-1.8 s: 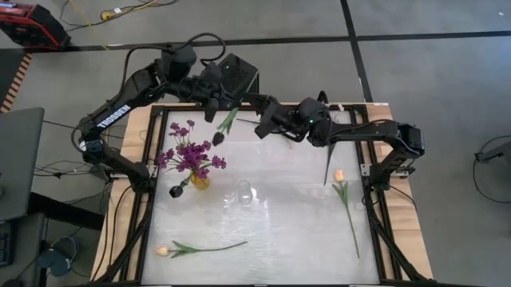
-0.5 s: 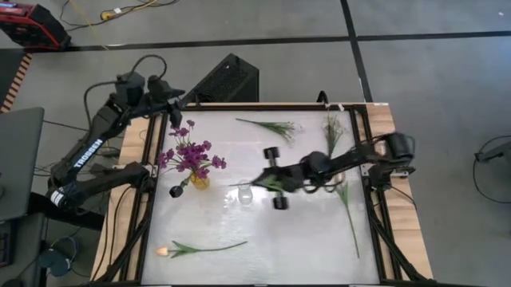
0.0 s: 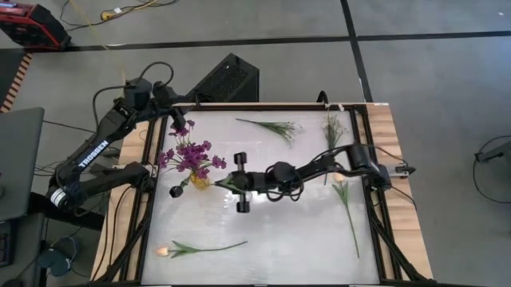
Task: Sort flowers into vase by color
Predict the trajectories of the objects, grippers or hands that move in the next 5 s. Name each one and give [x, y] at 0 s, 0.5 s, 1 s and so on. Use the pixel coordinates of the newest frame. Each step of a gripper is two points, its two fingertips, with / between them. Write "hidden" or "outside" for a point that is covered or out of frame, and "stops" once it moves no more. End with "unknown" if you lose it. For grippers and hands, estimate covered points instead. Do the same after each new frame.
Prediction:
black tulip: [224, 184] [213, 182] [211, 175] [211, 172] [207, 173] [198, 169] [193, 169] [196, 170] [206, 167] [211, 164] [213, 162]
black tulip: [184, 184] [184, 184] [184, 184] [186, 183] [186, 181] [181, 182] [182, 183] [190, 186] [208, 180] [217, 181] [218, 178]
purple flower bunch: [191, 157] [191, 157] [191, 155] [192, 154] [192, 153] [192, 152] [192, 153] [194, 151] [197, 148] [200, 145] [202, 143]
yellow glass vase: [200, 179] [200, 179] [200, 179] [200, 179] [200, 178] [200, 178] [202, 179] [205, 177] [210, 174] [214, 171] [216, 169]
robot's right gripper: [217, 183]/[216, 183] [204, 180]/[204, 180] [204, 172]/[204, 171] [204, 169]/[204, 168] [203, 169]/[203, 168] [198, 166]/[198, 165] [191, 169]/[191, 169] [195, 170]/[195, 167] [202, 170]/[203, 160] [210, 168]/[210, 157] [212, 162]/[213, 151]

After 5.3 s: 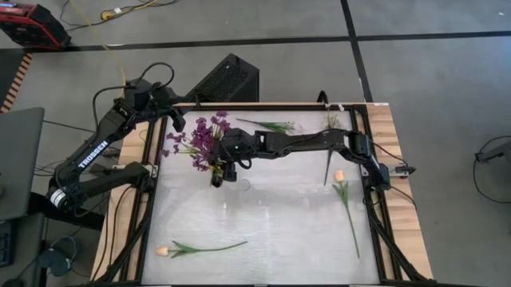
white flower sprig: [331, 142] [331, 142] [331, 142] [331, 142] [331, 142] [331, 142] [331, 142] [331, 142] [331, 142] [315, 136] [295, 129]
robot's left gripper: [187, 99]/[191, 106] [186, 99]/[191, 106] [185, 99]/[191, 106] [178, 80]/[184, 88] [191, 137]/[185, 148] [198, 211]/[192, 219] [207, 207]/[204, 215] [208, 205]/[205, 213] [212, 183]/[212, 190] stops
robot's right gripper: [213, 163]/[213, 152] [221, 163]/[221, 152] [247, 161]/[247, 150] [281, 163]/[282, 152] [294, 166]/[297, 156] [311, 171]/[318, 163] [324, 163]/[333, 159] [327, 154]/[336, 151] [328, 151]/[336, 150] [327, 151]/[328, 151] [311, 122]/[312, 122]

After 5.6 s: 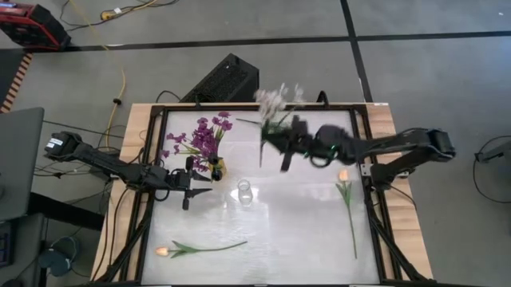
white flower sprig: [271, 120] [262, 135] [252, 149] [252, 149] [250, 151] [249, 158] [251, 161] stops
robot's right gripper: [262, 135]/[262, 134] [243, 159]/[243, 158] [241, 167]/[241, 167] [244, 163]/[244, 163] [242, 162]/[242, 161] [243, 173]/[245, 165] [252, 185]/[253, 173] [280, 184]/[281, 171] [283, 137]/[290, 130] [271, 105]/[277, 102] [266, 114]/[269, 106]

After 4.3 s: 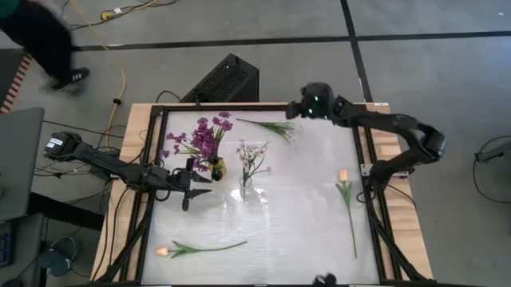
white flower sprig: [275, 128] [275, 128] [275, 128] [275, 128] [275, 128] [284, 123] [287, 101] [289, 116] [289, 148] [281, 159] [279, 157]
robot's right gripper: [280, 109]/[288, 107] [266, 109]/[270, 102] [268, 120]/[270, 112] [268, 128]/[270, 120] [267, 134]/[269, 126] [276, 125]/[276, 124] [281, 103]/[281, 102] [281, 120]/[281, 119] [280, 164]/[280, 164] [274, 161]/[273, 161] [273, 159]/[272, 159]

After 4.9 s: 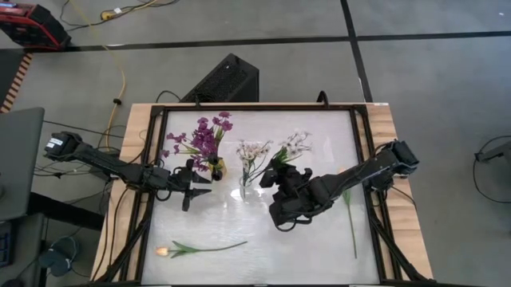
white flower sprig: [279, 157] [277, 156] [275, 155] [272, 154] [274, 151] [272, 151] [267, 159] [266, 162] [266, 166] stops
robot's right gripper: [273, 159]/[272, 159] [266, 161]/[265, 161] [265, 158]/[264, 158] [266, 157]/[265, 157] [269, 152]/[268, 152] [268, 154]/[267, 154] [266, 157]/[263, 158] [265, 158]/[257, 158] [263, 168]/[254, 163] [261, 184]/[252, 176] [254, 216]/[247, 202]

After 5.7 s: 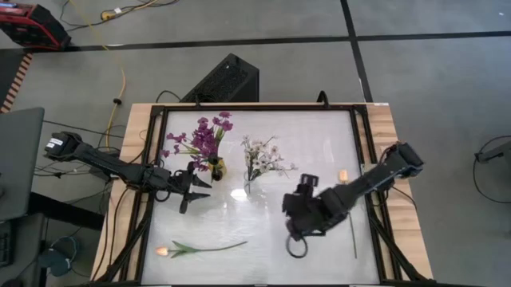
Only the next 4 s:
robot's right gripper: [292, 206]/[295, 192] [281, 170]/[286, 167] [271, 154]/[271, 153] [265, 157]/[265, 157] [288, 172]/[288, 172] [307, 189]/[308, 189] [333, 200]/[333, 200] [347, 207]/[351, 206] [346, 212]/[354, 208]

